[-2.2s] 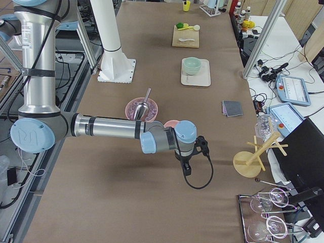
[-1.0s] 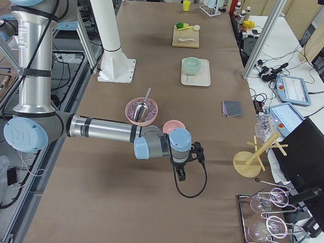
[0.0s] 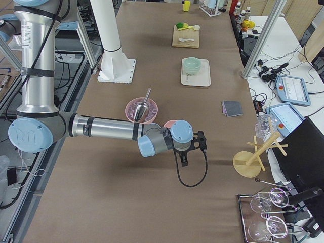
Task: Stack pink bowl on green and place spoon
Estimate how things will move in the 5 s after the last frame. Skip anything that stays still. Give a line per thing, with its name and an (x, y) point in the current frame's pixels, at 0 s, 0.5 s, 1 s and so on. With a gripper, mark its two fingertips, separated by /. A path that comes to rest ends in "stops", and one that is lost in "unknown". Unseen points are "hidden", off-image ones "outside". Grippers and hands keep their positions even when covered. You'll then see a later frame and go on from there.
small pink bowl: (174, 131) (174, 131) (174, 131) (174, 129) (175, 123) (178, 111) (186, 85) (195, 59) (196, 55) (195, 57) (194, 59)
right gripper: (185, 166)/(184, 162) (182, 159)/(182, 155) (180, 153)/(179, 147) (178, 146)/(178, 140) (180, 140)/(180, 135) (183, 127)/(183, 124) (189, 98)/(189, 95) (195, 69)/(195, 66) (196, 64)/(196, 61) (197, 65)/(197, 63) (200, 69)/(200, 66)
left gripper: outside outside outside outside outside (188, 12)/(188, 10) (189, 19)/(189, 16) (190, 25)/(190, 22) (189, 31)/(189, 28) (189, 36)/(189, 33) (189, 38)/(189, 36)

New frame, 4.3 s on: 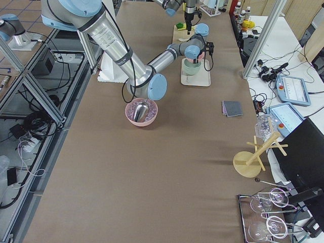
white spoon: (186, 40) (186, 40) (186, 40) (188, 44) (190, 51) (192, 56) (194, 58) (196, 60) stops
right gripper: (195, 64)/(195, 61) (198, 67)/(198, 65) (202, 71)/(202, 68) (205, 82)/(205, 80) (210, 102)/(210, 99) (213, 119)/(213, 116) (214, 130)/(213, 127) (214, 142)/(213, 139) (215, 162)/(214, 159) (216, 169)/(215, 166) (217, 170)/(216, 167)
left gripper: (189, 34)/(189, 32) (189, 37)/(189, 35) (190, 40)/(190, 38) (191, 45)/(191, 43) (193, 52)/(193, 50) (195, 54)/(195, 52) (194, 46)/(194, 44) (193, 38)/(193, 36) (188, 22)/(188, 19) outside outside

